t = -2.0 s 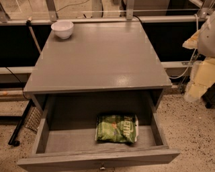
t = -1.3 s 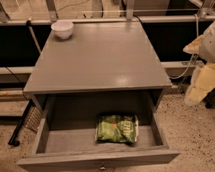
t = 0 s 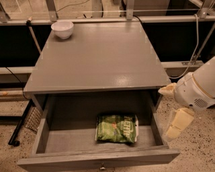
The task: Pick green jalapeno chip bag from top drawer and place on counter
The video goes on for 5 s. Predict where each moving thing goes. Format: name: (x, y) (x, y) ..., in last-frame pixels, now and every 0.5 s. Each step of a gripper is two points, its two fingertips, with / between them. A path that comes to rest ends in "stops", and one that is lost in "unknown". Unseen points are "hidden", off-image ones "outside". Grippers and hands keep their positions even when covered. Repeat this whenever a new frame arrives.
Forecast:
robot gripper: (159, 91)/(167, 139) (156, 94)/(163, 141) (149, 98)/(155, 142) (143, 100)/(149, 141) (139, 99)/(142, 138) (135, 101)/(135, 139) (132, 103)/(131, 140) (131, 106)/(128, 140) (131, 106)/(128, 140) (127, 111)/(125, 134) (124, 115)/(122, 128)

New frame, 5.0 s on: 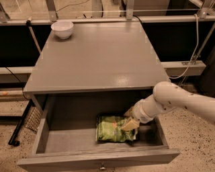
green jalapeno chip bag: (116, 129) (116, 126) (118, 124) (122, 123) (125, 122) (124, 122) (123, 118) (123, 113) (124, 97) (123, 84) (121, 68)
robot gripper: (124, 115)/(122, 128) (125, 116)/(122, 123) (127, 115)/(126, 120) (132, 115)/(130, 120) (135, 114)/(133, 119) (134, 112)/(133, 118) (132, 107)/(132, 114) (133, 101)/(132, 108) (135, 83)/(134, 91) (133, 68)/(133, 76) (131, 51)/(131, 59)

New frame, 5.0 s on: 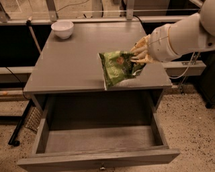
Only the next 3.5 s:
green jalapeno chip bag: (121, 68) (119, 60) (119, 57) (119, 56) (119, 56) (121, 60) stops
robot gripper: (131, 51)/(131, 59) (128, 45)/(128, 52) (128, 44)/(127, 50) (128, 43)/(127, 49) (127, 44)/(126, 50) (128, 37)/(125, 58) (131, 24)/(127, 67) (141, 20)/(135, 66)

